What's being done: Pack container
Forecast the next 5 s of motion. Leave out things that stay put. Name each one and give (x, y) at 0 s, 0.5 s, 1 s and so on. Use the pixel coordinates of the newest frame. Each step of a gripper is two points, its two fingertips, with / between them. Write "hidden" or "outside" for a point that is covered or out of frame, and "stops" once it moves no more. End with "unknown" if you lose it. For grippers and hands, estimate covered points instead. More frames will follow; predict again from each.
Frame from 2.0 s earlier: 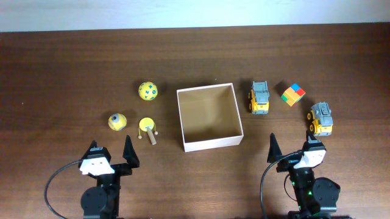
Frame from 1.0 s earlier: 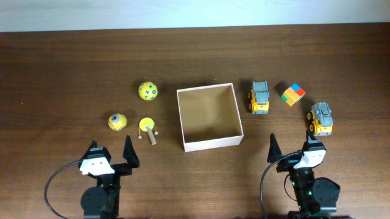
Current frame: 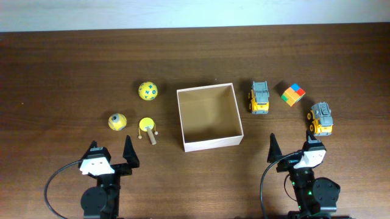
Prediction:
yellow and grey toy truck: (259, 97) (259, 97) (259, 97) (259, 97) (259, 97) (259, 97) (259, 97) (259, 97) (259, 97) (259, 97) (261, 89)
robot's right gripper: (273, 134)/(304, 131) (273, 134)/(304, 131) (276, 135)/(307, 134) (267, 97)/(296, 97) (253, 101)/(278, 101) (247, 95)/(274, 90) (246, 97)/(271, 97) (250, 95)/(269, 95) (252, 98)/(267, 98) (252, 97)/(267, 98) (255, 89)/(269, 90)

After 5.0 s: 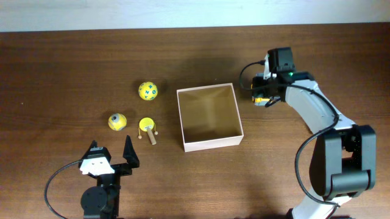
yellow and grey toy truck: (261, 89) (262, 75) (218, 85) (200, 97) (194, 106) (191, 108) stops
robot's right gripper: (255, 89)/(269, 90) (254, 73)/(270, 73) (210, 87)/(225, 83) (192, 97)/(208, 94) (184, 105)/(199, 104) (182, 106)/(197, 104) (180, 104)/(198, 102) (180, 106)/(200, 102) (184, 97)/(205, 93) (197, 102)/(216, 99) (205, 99)/(224, 97)

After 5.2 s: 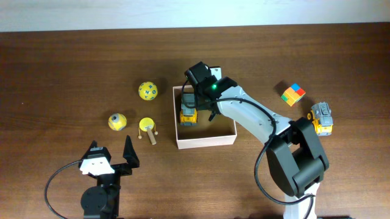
robot's right gripper: (204, 99)/(223, 98) (199, 101)/(218, 99) (195, 100)/(213, 98) (194, 100)/(212, 96) (193, 101)/(211, 96) (200, 103)/(218, 99) (197, 87)/(217, 83) (252, 75)/(277, 78) (296, 86)/(327, 90) (316, 102)/(350, 107) (319, 103)/(352, 105)

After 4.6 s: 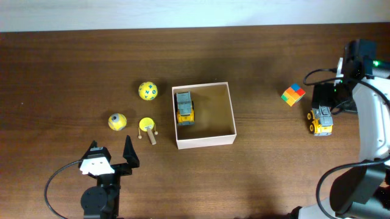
robot's right gripper: (317, 105)/(351, 110) (317, 106)/(350, 105) (320, 113)/(350, 111) (309, 109)/(337, 108) (307, 105)/(333, 106) (302, 113)/(327, 114) (305, 115)/(321, 115) (305, 111)/(321, 112) (305, 112)/(321, 113) (305, 113)/(322, 115) (310, 118)/(327, 123)

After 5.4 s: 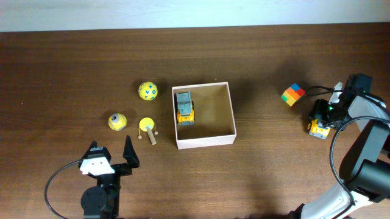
yellow and grey toy truck: (321, 122) (325, 116) (329, 111) (315, 91) (268, 76) (226, 83) (214, 91) (212, 97) (213, 98) stops
robot's right gripper: (310, 115)/(327, 122) (312, 115)/(325, 121) (315, 110)/(329, 116) (316, 79)/(330, 83) (246, 71)/(260, 68) (205, 83)/(218, 77) (204, 86)/(220, 83) (201, 93)/(216, 92) (202, 95)/(217, 93) (203, 100)/(217, 99) (203, 99)/(217, 97)

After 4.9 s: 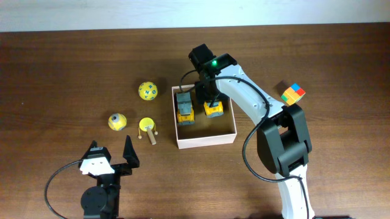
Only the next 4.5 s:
robot's right gripper: (202, 99)/(217, 98) (204, 100)/(218, 99) (203, 100)/(219, 98) (203, 100)/(219, 98) (202, 100)/(219, 98) (201, 100)/(220, 97) (201, 97)/(220, 94) (203, 93)/(219, 90) (192, 96)/(198, 94) (195, 96)/(195, 96)

